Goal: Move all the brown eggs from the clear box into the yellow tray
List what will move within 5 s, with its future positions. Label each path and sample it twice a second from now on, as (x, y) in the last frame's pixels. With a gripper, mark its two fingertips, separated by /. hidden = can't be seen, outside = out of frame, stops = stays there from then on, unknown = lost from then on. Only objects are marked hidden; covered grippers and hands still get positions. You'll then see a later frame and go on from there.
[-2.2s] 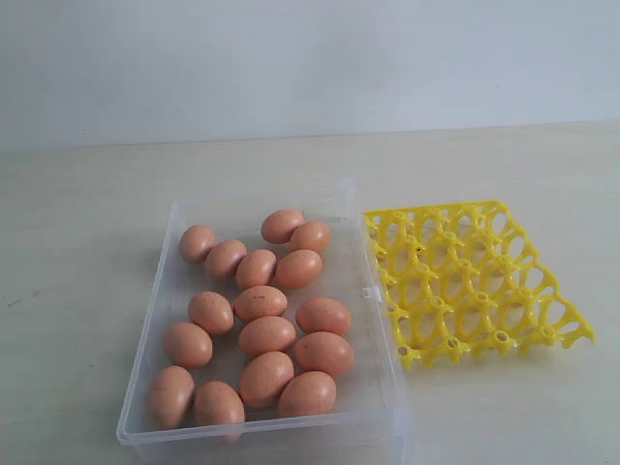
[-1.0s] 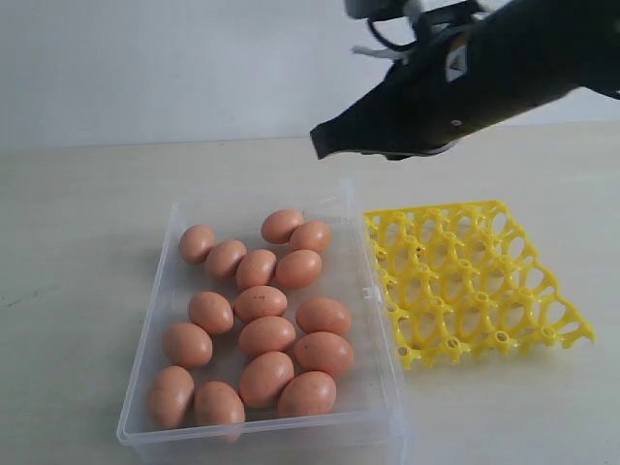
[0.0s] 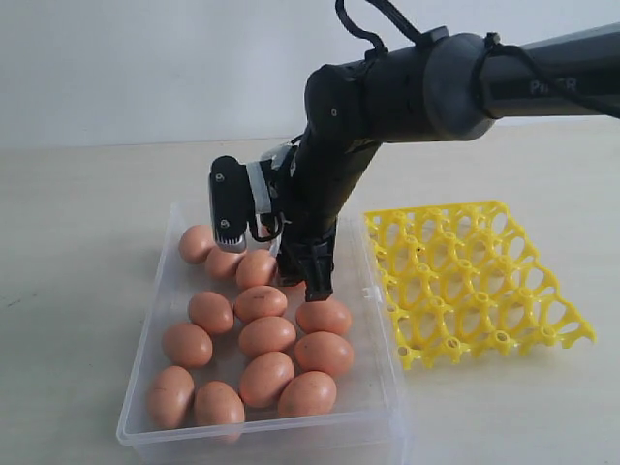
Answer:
brown egg: (298, 269) (298, 269) hidden (385, 105) (399, 154) (392, 193) (387, 222) (387, 229) stops
brown egg: (266, 336) (266, 336) (266, 336) (266, 336) (266, 336) (266, 336) (266, 336) (266, 336) (266, 336) (266, 336) (276, 345)
brown egg: (307, 397) (307, 397) (308, 396) (308, 396) (308, 396) (308, 396) (308, 396) (308, 396) (308, 396) (308, 396) (320, 401)
robot's right gripper: (287, 285)/(278, 234) (302, 295)/(293, 248) (299, 293)/(293, 256) (340, 125)/(377, 105) (383, 158)/(417, 155) (372, 205)/(404, 203) (369, 200)/(407, 197) (392, 122)/(392, 122) (272, 267)/(276, 255) (243, 325)/(256, 276) (248, 334)/(262, 288)

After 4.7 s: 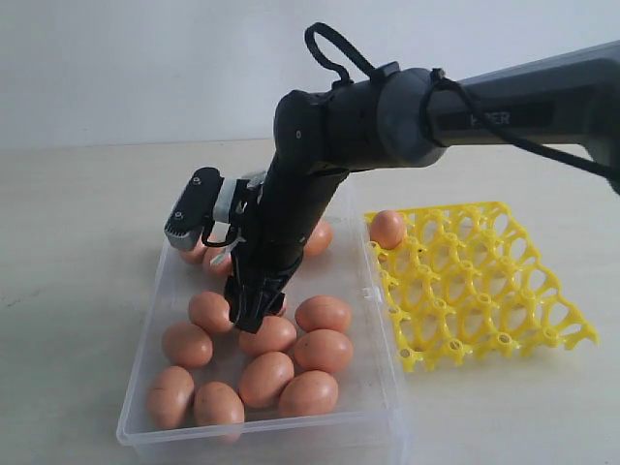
brown egg: (260, 303) hidden (294, 187) (364, 187) (435, 188) (431, 199) (427, 210) (423, 221) stops
brown egg: (324, 315) (322, 316) (324, 310) (325, 305) (326, 300) (323, 314) (320, 327) (317, 341) hidden hidden hidden
brown egg: (323, 351) (329, 357) (310, 346) (291, 345) (271, 344) (257, 346) (243, 348) (230, 351) stops
brown egg: (266, 336) (283, 352) (271, 325) (267, 309) (263, 293) stops
brown egg: (266, 378) (266, 395) stops
brown egg: (308, 396) (327, 404) (312, 395) (311, 395) (311, 395) (311, 395) (311, 395) (311, 395) (318, 398) (326, 401) (326, 403)
robot's right gripper: (241, 322)/(255, 275) (253, 335)/(265, 299) (278, 208)/(307, 180) (399, 175)/(437, 164) (411, 193)/(445, 189) (409, 209)/(442, 205) (411, 202)/(447, 197) (367, 153)/(367, 153) (295, 364)/(336, 318) (288, 328)/(315, 295) (413, 169)/(454, 157)

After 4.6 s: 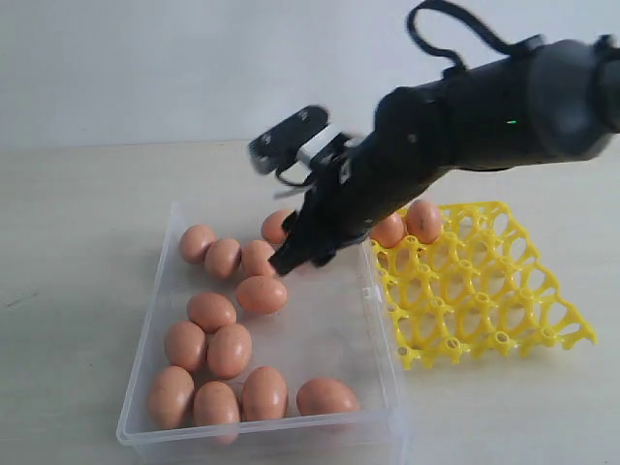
brown egg: hidden hidden hidden (461, 203) (461, 219) stops
brown egg: (230, 351) (230, 351) (230, 351) (230, 351) (230, 351) (230, 351) (230, 351) (274, 298) (329, 231) (449, 182) (469, 192)
robot's right gripper: (293, 257)/(324, 229) (435, 164)/(477, 154) (450, 195)/(489, 192) (438, 204)/(479, 199) (435, 130)/(437, 130) (257, 244)/(281, 241) (215, 332)/(275, 334) (197, 353)/(242, 353) (256, 244)/(297, 238) (428, 162)/(468, 160) (484, 164)/(522, 166)

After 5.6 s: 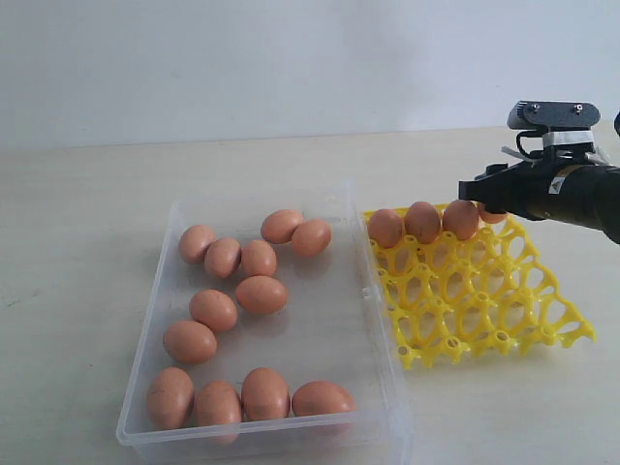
brown egg: (492, 204) (496, 217) (496, 217) (496, 217) (496, 217) (496, 217) hidden hidden (497, 216) (497, 216) hidden
brown egg: (262, 294) (262, 294) (262, 294) (262, 294) (267, 281) (293, 207) (356, 189) (395, 224) (397, 245) (398, 255) (398, 255)
robot's right gripper: (478, 185)/(518, 184) (466, 121)/(478, 120) (265, 239)/(288, 228) (238, 294)/(276, 264) (250, 310)/(282, 284) (261, 220)/(298, 199) (379, 196)/(421, 193) (375, 225)/(412, 227) (371, 221)/(411, 222) (283, 182)/(284, 182) (176, 302)/(220, 276)

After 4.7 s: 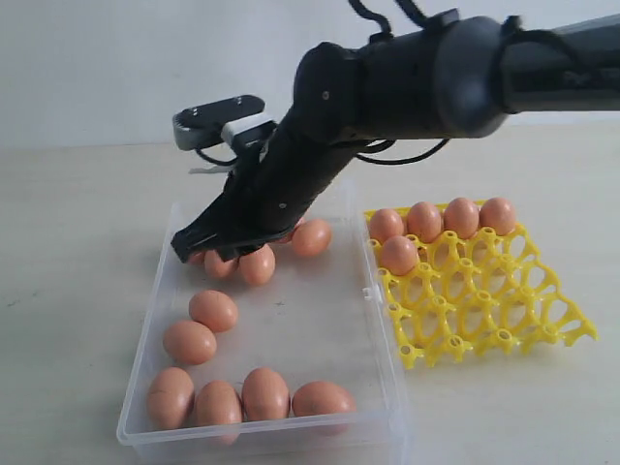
brown egg: (213, 310) (215, 310) (212, 290) hidden hidden (441, 212) (438, 232) (436, 242) stops
robot's right gripper: (226, 249)/(238, 242) (176, 316)/(220, 289) (194, 319)/(227, 296) (268, 203)/(304, 188) (417, 200)/(456, 192) (421, 218)/(459, 214) (418, 164)/(464, 159) (223, 222)/(266, 200) (173, 342)/(211, 311) (177, 362)/(211, 329) (170, 347)/(201, 317)

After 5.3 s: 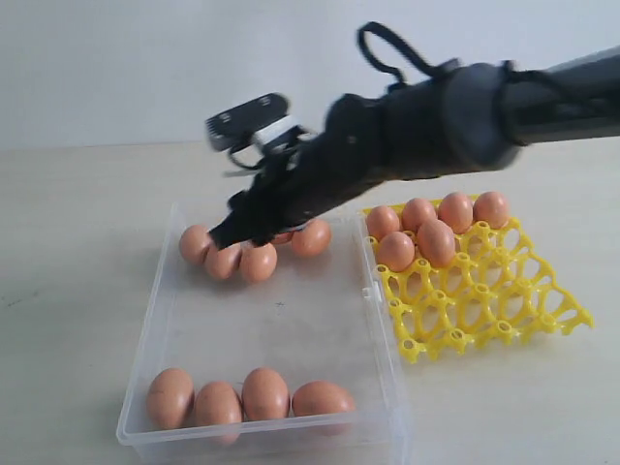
brown egg: hidden (455, 182) hidden (474, 240) stops
brown egg: (258, 262) (258, 262) (258, 262) (258, 262) (258, 262) (258, 262) (259, 248) (259, 192) hidden hidden (510, 235)
robot's right gripper: (230, 232)/(266, 211) (431, 184)/(474, 181) (441, 212)/(481, 210) (436, 174)/(479, 171) (274, 162)/(277, 161) (233, 233)/(282, 236) (240, 253)/(283, 254) (267, 151)/(308, 149) (478, 172)/(523, 168) (494, 205)/(537, 200) (485, 149)/(502, 146)

